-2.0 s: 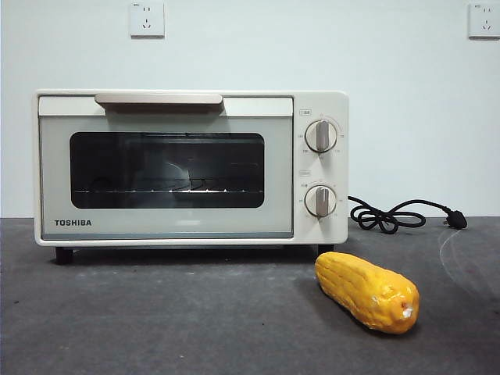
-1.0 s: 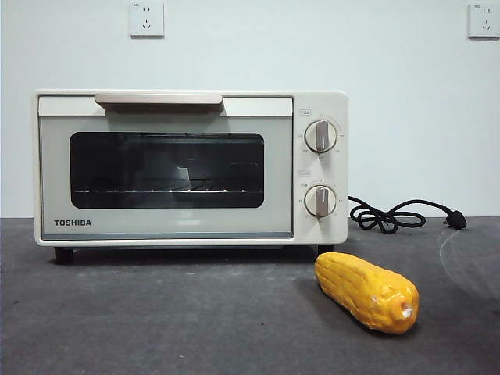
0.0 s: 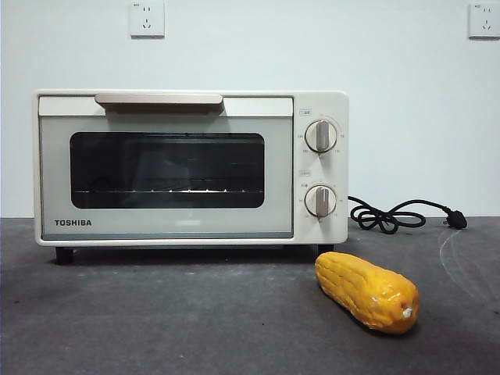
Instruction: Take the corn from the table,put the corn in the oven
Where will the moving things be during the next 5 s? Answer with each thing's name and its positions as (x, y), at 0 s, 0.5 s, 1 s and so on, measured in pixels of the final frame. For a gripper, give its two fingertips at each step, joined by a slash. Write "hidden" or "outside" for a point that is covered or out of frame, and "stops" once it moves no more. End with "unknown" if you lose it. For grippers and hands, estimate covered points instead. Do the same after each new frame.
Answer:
yellow corn cob: (367, 292) (367, 292) (367, 292) (367, 292) (367, 292) (367, 292) (364, 294) (330, 100) hidden hidden hidden
left gripper: outside outside outside outside outside outside outside outside (137, 55)/(141, 49) (144, 86)/(149, 81) (148, 95)/(154, 91)
right gripper: outside outside (453, 23)/(498, 51) (370, 70)/(444, 103) (308, 171)/(396, 187) (301, 272)/(387, 265) (335, 292)/(371, 280) (301, 95)/(348, 87) outside outside outside

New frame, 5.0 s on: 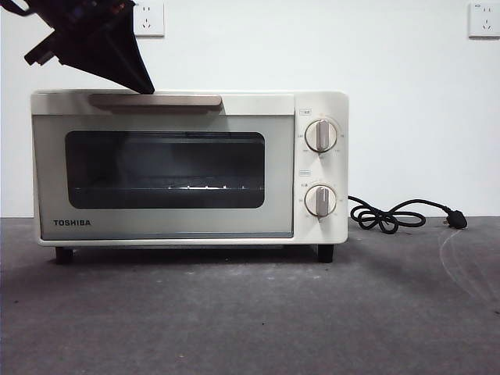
yellow corn cob: hidden hidden hidden hidden (117, 3) (113, 77) (118, 138) (167, 169) (185, 169) (188, 179) (188, 179)
oven door with glass window: (164, 166) (156, 173) (158, 233) (159, 255) stops
left gripper: (148, 95)/(154, 91) (143, 120)/(150, 115) outside outside outside outside outside outside outside outside outside
right gripper: outside outside outside outside outside (98, 118)/(125, 100) (108, 148)/(131, 128) (161, 180)/(178, 156) (178, 182)/(195, 154) (168, 197)/(207, 141) (106, 162)/(156, 105)

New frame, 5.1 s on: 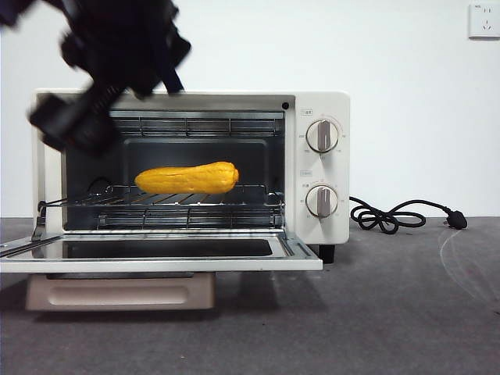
yellow corn cob: (188, 179) (188, 179) (188, 179) (188, 179) (188, 179) (188, 179) (188, 179) (188, 179) (188, 179) (191, 174) (196, 168)
oven door with glass window: (159, 255) (159, 255) (159, 255) (159, 255) (159, 255) (159, 255) (159, 255) (159, 255) (159, 253) (158, 227) (159, 170)
right gripper: (94, 155)/(145, 98) (52, 87)/(105, 17) outside outside outside outside outside outside outside outside outside

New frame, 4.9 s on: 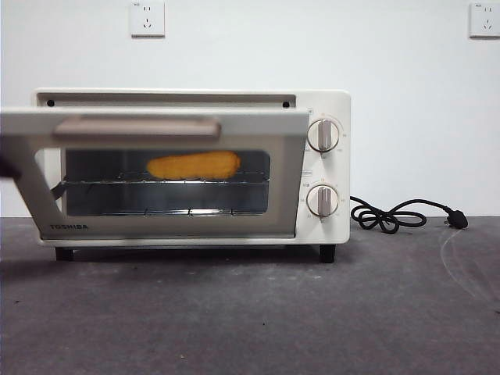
oven door with glass window: (156, 172) (167, 166) stops
left gripper: (19, 177)/(20, 173) (34, 87)/(37, 83) outside outside outside outside outside outside outside outside outside

